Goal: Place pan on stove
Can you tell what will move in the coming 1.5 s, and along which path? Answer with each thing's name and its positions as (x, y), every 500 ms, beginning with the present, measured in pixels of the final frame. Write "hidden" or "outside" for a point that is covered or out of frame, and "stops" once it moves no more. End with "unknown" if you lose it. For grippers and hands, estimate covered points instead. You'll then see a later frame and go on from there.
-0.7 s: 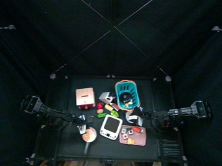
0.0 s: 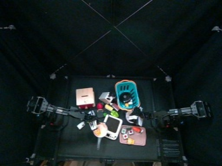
small pan with gray handle: (100, 132) (109, 130) (113, 128) (112, 127)
robot's left gripper: (100, 123) (108, 121) (111, 120) (110, 118)

